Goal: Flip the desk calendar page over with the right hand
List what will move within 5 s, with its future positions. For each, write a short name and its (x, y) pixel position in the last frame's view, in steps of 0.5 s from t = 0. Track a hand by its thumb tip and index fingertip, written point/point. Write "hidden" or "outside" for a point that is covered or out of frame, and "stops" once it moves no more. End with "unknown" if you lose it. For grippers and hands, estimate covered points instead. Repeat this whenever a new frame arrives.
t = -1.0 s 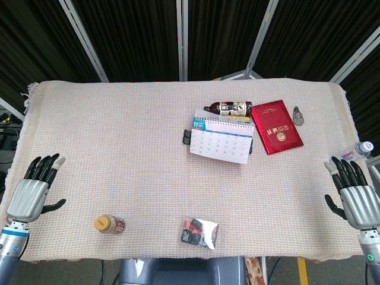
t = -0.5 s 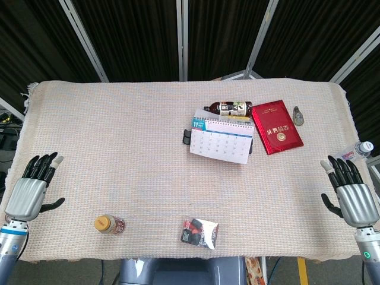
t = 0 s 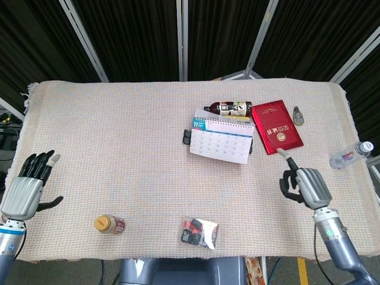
spiral-bound desk calendar: (221, 138) (221, 138) (221, 137) (221, 134) (220, 133) (217, 131) (213, 129) (212, 125) (213, 118) (217, 115) (212, 132)
right robot hand: (281, 180)/(278, 150) (243, 183)/(238, 158) (237, 182)/(233, 159) (239, 174)/(238, 153) (238, 168)/(238, 148) (232, 161)/(233, 143) (223, 153)/(223, 136) (221, 141)/(219, 126) (224, 124)/(232, 95) (220, 130)/(229, 94) (229, 137)/(236, 103)

